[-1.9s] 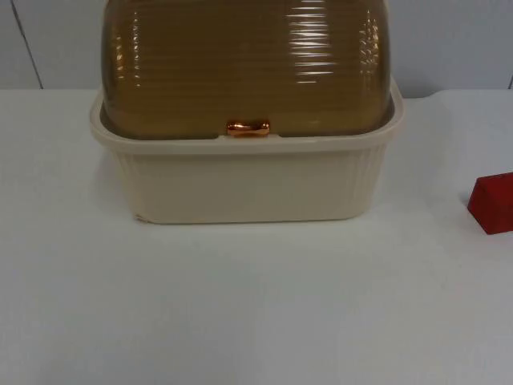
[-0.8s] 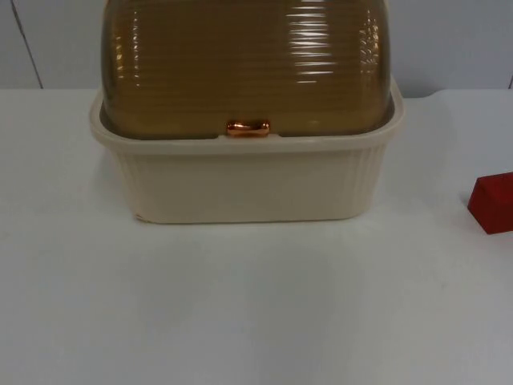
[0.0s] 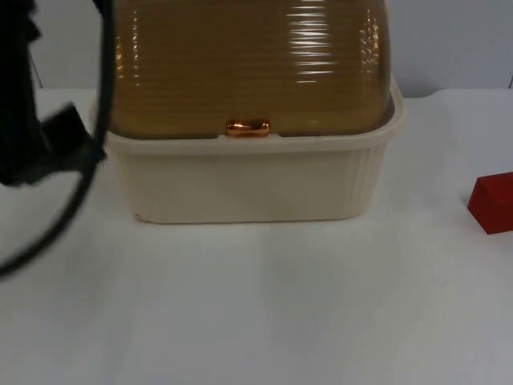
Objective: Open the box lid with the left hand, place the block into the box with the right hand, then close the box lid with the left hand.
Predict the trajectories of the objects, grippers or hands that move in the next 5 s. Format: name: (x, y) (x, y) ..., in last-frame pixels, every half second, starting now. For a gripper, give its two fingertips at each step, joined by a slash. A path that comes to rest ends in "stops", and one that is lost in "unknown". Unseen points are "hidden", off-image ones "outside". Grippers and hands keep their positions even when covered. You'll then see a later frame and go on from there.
translucent brown box lid: (246, 63) (246, 63) (246, 63) (246, 63) (246, 63) (246, 63) (246, 63) (246, 63) (246, 62) (246, 54) (246, 29)
left gripper: (36, 0)/(79, 124) (129, 30)/(154, 170) (209, 63)/(219, 203) (234, 103)/(244, 183) (247, 111)/(252, 152) (249, 115)/(253, 140) (246, 120)/(250, 146) (245, 124)/(248, 150) (248, 118)/(251, 142) (249, 109)/(252, 133) (243, 80)/(247, 104)

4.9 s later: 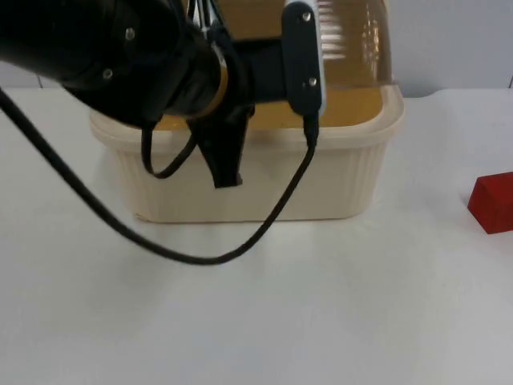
translucent brown box lid: (246, 30) (246, 24) (245, 17) (244, 10) stops
right gripper: outside outside outside outside outside outside outside outside outside (478, 168)/(511, 164) (471, 187)/(511, 182)

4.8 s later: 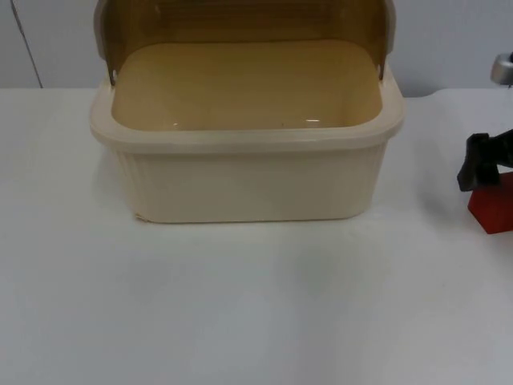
red block: (498, 203) (501, 193) (504, 185) hidden hidden hidden (295, 8) (280, 55) (264, 102) (252, 140) (252, 140)
right gripper: (465, 186)/(511, 181) (481, 188)/(511, 183) (494, 189)/(511, 184) outside outside outside (289, 5)/(317, 0) (271, 38)/(306, 25) (253, 71)/(295, 50) (239, 98)/(287, 71) outside

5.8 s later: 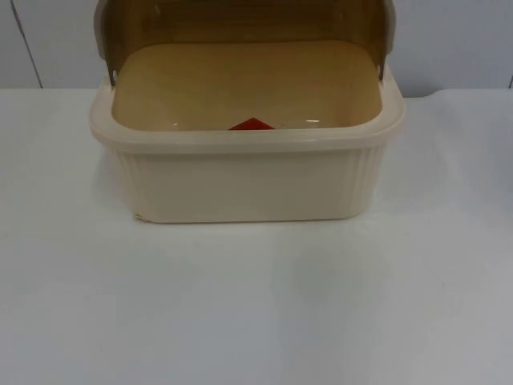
translucent brown box lid: (244, 11) (244, 11) (244, 11) (244, 11) (244, 11) (244, 11) (244, 8) (244, 10) (245, 63) stops
left gripper: outside outside outside outside outside outside (244, 0)/(242, 0) (234, 0)/(239, 10) (213, 92)/(220, 109) (196, 0)/(202, 4) outside

